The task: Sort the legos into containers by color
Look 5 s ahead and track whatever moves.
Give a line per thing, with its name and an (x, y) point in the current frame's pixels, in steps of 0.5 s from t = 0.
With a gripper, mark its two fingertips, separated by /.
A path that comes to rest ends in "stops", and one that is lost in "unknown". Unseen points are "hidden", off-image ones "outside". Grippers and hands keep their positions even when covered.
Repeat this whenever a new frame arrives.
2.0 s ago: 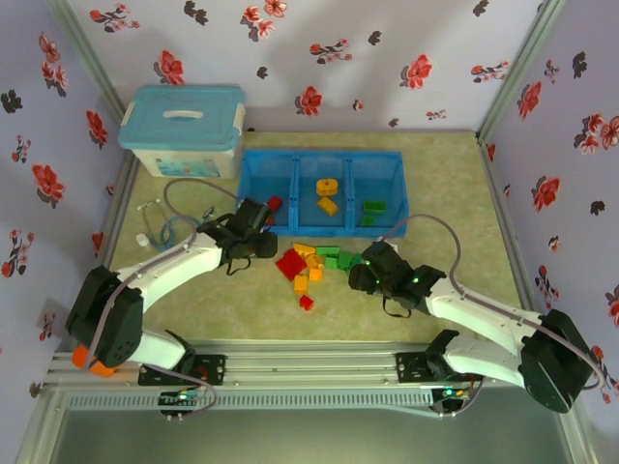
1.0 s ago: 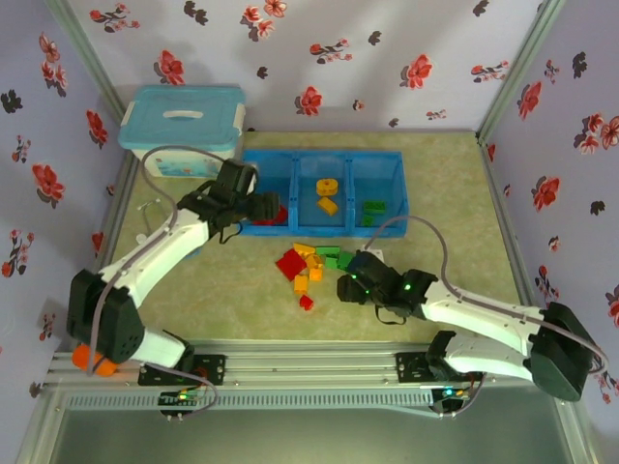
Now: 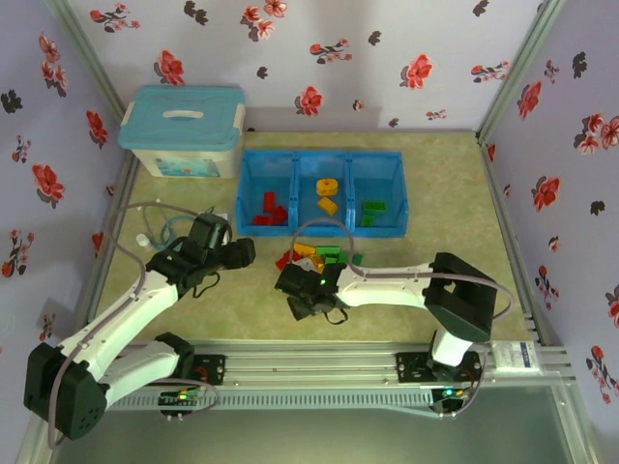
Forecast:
robot's left gripper: (224, 250)/(249, 247) (222, 256)/(245, 253) (217, 263)/(239, 259) (223, 273)/(243, 269) (240, 280)/(261, 279) (248, 279)/(269, 278) (246, 281)/(266, 280) (244, 282)/(264, 281) (243, 283)/(262, 282) (243, 284)/(262, 283) (250, 284)/(269, 284)
robot's right gripper: (300, 306)/(320, 297) (302, 302)/(306, 300) (288, 245)/(294, 243) (277, 200)/(282, 199) (275, 199)/(297, 192) (294, 246)/(317, 240) (288, 278)/(309, 274) (291, 284)/(311, 282) (298, 288)/(308, 287) (307, 246)/(318, 245) (320, 189)/(330, 190)

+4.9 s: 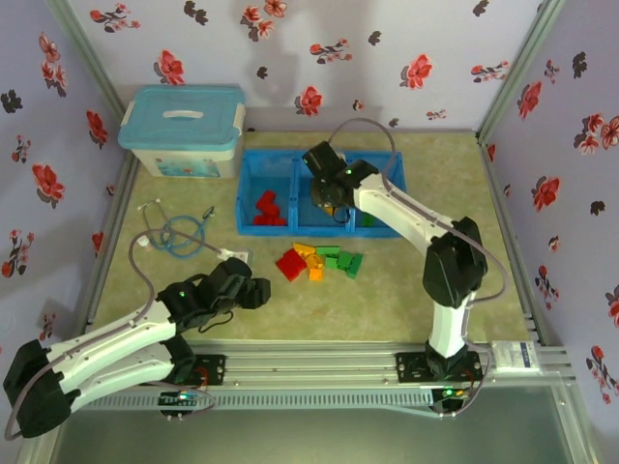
small yellow square brick: (315, 274) (315, 274) (315, 274) hidden hidden hidden hidden (314, 213) hidden (309, 190) (309, 190)
robot's left gripper: (247, 285)/(266, 285) (260, 283)/(279, 285) (282, 276)/(302, 280) (305, 269)/(325, 273) (309, 269)/(327, 273) (312, 269)/(324, 273) (315, 259)/(324, 262) (314, 191)/(324, 192) (302, 190)/(325, 194) (275, 237)/(294, 240) (269, 260)/(285, 261)
robot's right gripper: (322, 196)/(332, 196) (308, 177)/(332, 179) (335, 209)/(358, 214) (357, 244)/(379, 250) (375, 252)/(396, 260) (375, 256)/(397, 263) (376, 259)/(397, 267) (374, 261)/(393, 268) (370, 269)/(391, 275) (346, 270)/(363, 271) (318, 255)/(330, 254)

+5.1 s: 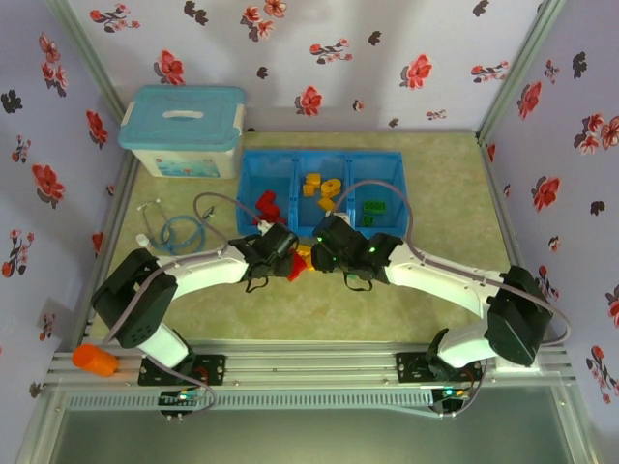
red rectangular brick: (287, 269) (270, 271) (263, 272) hidden hidden hidden (278, 193) stops
robot's left gripper: (270, 261)/(285, 262) (248, 266)/(262, 264) (243, 266)/(269, 262) (249, 273)/(272, 268) (257, 268)/(267, 266) (255, 222)/(265, 220) (259, 180)/(281, 176) (246, 205)/(269, 201) (228, 240)/(249, 235) (222, 251)/(242, 246) (221, 253)/(241, 248)
robot's right gripper: (318, 255)/(330, 255) (322, 256)/(333, 255) (323, 258)/(336, 257) (326, 261)/(339, 260) (329, 263)/(342, 262) (334, 267)/(347, 267) (333, 265)/(348, 265) (319, 260)/(337, 258) (297, 259)/(313, 251) (300, 252)/(313, 244) (299, 254)/(311, 247)

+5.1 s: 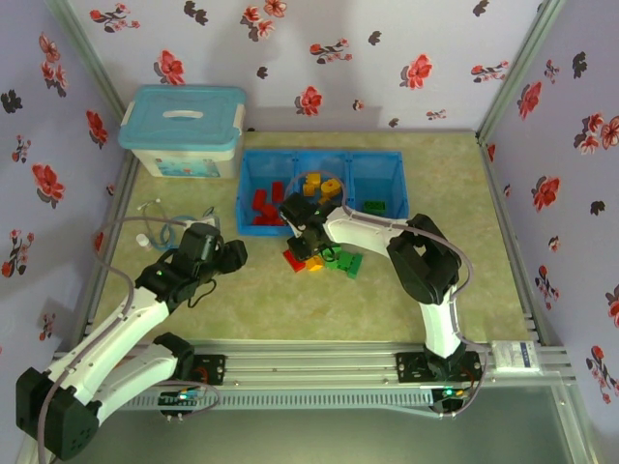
robot's left gripper: (221, 253)/(240, 248) (220, 253)/(239, 248) (219, 257)/(238, 252) (221, 261)/(239, 256) (233, 265)/(252, 263) (257, 274)/(279, 273) (277, 262)/(300, 259) (285, 256)/(306, 254) (283, 261)/(301, 259) (283, 260)/(293, 259) (263, 221)/(272, 220)
robot's right gripper: (300, 254)/(310, 248) (303, 254)/(308, 251) (306, 232)/(312, 229) (320, 206)/(327, 205) (306, 192)/(327, 189) (324, 210)/(347, 209) (331, 236)/(354, 236) (343, 245)/(366, 246) (347, 249)/(370, 250) (348, 249)/(370, 251) (351, 267)/(372, 269)

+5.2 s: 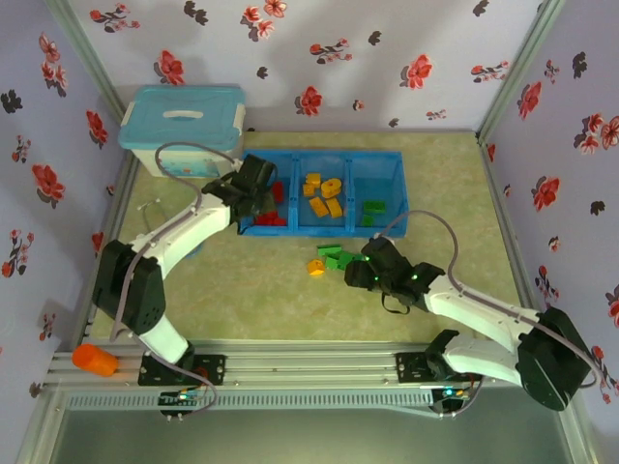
rounded yellow block: (315, 268) (315, 268) (315, 268) hidden hidden hidden hidden hidden hidden (309, 219) (309, 221)
robot's left gripper: (256, 201)/(265, 200) (255, 173)/(277, 170) (246, 196)/(269, 193) (235, 232)/(257, 229) (227, 252)/(248, 247) (226, 256)/(247, 252) (226, 258)/(246, 254) (224, 262)/(244, 258) (231, 275)/(250, 272) stops
robot's right gripper: (351, 272)/(373, 275) (350, 272)/(371, 275) (344, 275)/(366, 277) (319, 268)/(341, 267) (307, 270)/(328, 268) (306, 274)/(326, 271) (310, 273)/(322, 271) (304, 258)/(316, 256) (317, 219)/(329, 218) (304, 199)/(326, 199) (315, 214)/(337, 213)

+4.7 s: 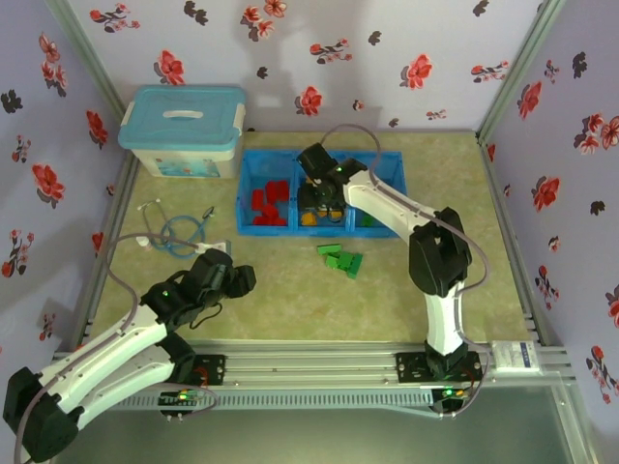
long green brick: (329, 250) (329, 250) (329, 250) hidden hidden hidden hidden hidden hidden (374, 200) (374, 200)
robot's left gripper: (231, 276)/(250, 272) (235, 278)/(255, 276) (236, 278)/(255, 276) (236, 278)/(255, 276) (236, 278)/(255, 275) (236, 278)/(255, 276) (238, 278)/(256, 276) (241, 281)/(260, 279) (247, 277)/(266, 276) (257, 279)/(277, 279) (294, 268)/(315, 271)
robot's right gripper: (307, 204)/(328, 204) (316, 227)/(339, 225) (318, 243)/(344, 240) (317, 250)/(344, 247) (319, 254)/(342, 251) (315, 257)/(336, 253) (319, 241)/(341, 238) (369, 214)/(392, 218) (368, 194)/(395, 199) (375, 205)/(405, 211) (372, 240)/(401, 246)

